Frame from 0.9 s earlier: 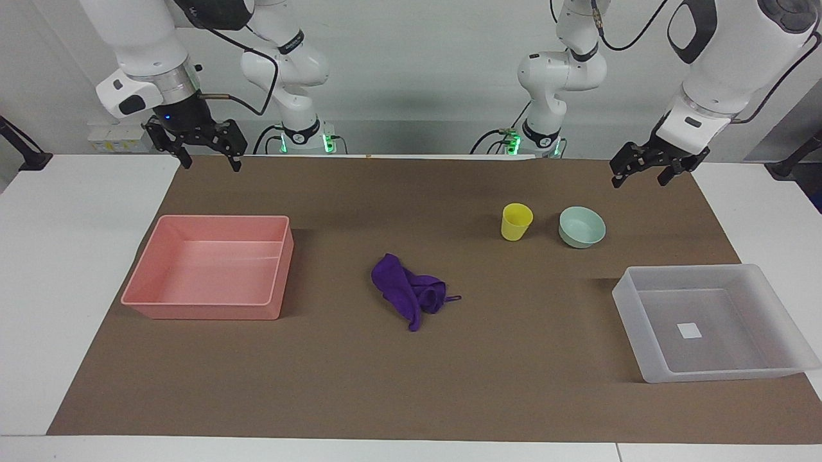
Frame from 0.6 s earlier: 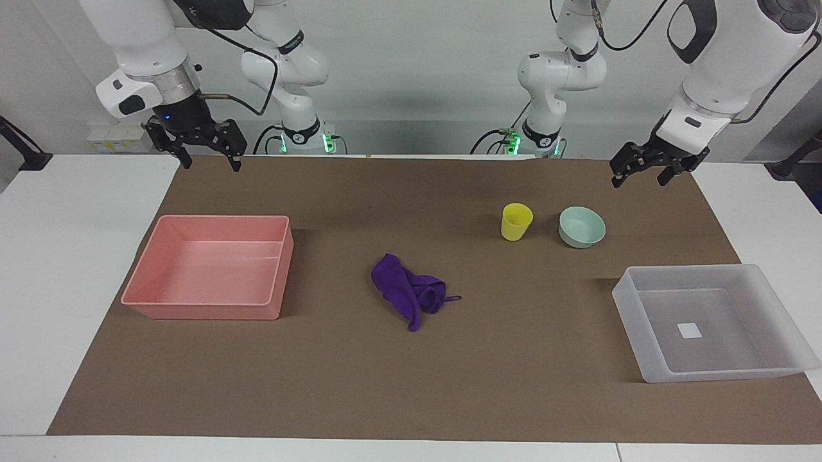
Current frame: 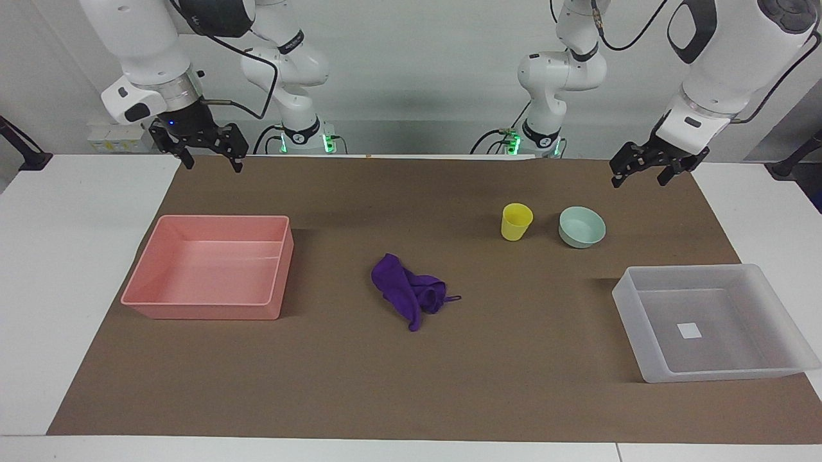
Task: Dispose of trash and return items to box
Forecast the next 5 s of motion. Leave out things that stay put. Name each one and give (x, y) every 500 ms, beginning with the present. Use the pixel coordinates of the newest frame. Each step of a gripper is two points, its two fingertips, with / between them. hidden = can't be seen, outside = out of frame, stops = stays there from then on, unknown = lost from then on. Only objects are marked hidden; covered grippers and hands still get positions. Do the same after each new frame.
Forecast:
purple cloth: (411, 290) (411, 290) (411, 290) (411, 290) (411, 290) (410, 292) (377, 261) (290, 226) (230, 236) (209, 261) (225, 275)
pale green bowl: (582, 227) (582, 227) (582, 227) (582, 227) (582, 227) (582, 227) (612, 225) (666, 253) (691, 288) (695, 314) (687, 319)
robot's left gripper: (618, 184)/(660, 181) (619, 183)/(662, 181) (655, 179)/(691, 178) (616, 208)/(645, 210) (587, 226)/(608, 228) (594, 231)/(595, 231) (623, 224)/(624, 224) (687, 253)/(687, 253) (718, 303)/(719, 303) (711, 313)/(713, 312) (710, 314)/(734, 312)
robot's right gripper: (192, 167)/(237, 171) (219, 192)/(264, 192) (280, 238)/(323, 233) (354, 277)/(393, 271) (391, 292)/(423, 285) (400, 292)/(405, 292) (377, 259)/(380, 259) (276, 207)/(279, 207) (192, 237)/(195, 237) (206, 268)/(208, 268) (195, 266)/(226, 268)

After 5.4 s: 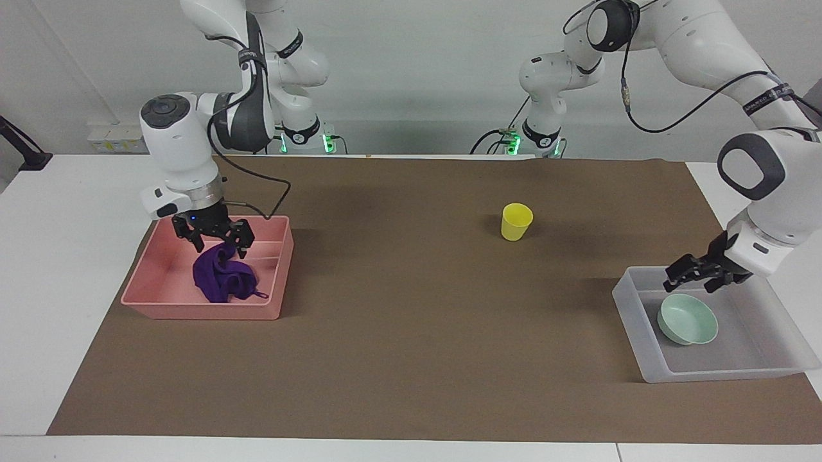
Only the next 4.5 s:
yellow cup: (516, 221) (516, 221) (516, 221) (521, 222) (542, 224) (633, 249) (689, 283) (705, 309) (698, 318) (699, 316)
robot's left gripper: (672, 289)/(710, 289) (576, 223)/(615, 224) (519, 221)/(552, 225) (528, 225)/(533, 226) (551, 224)/(552, 224) (655, 239)/(656, 238) (726, 283)/(728, 283) (715, 302)/(716, 302) (708, 306)/(722, 300) (703, 268)/(737, 257)
robot's right gripper: (202, 252)/(241, 258) (205, 227)/(245, 237) (184, 180)/(228, 189) (174, 162)/(217, 171) (173, 166)/(219, 172) (178, 167)/(224, 171) stops

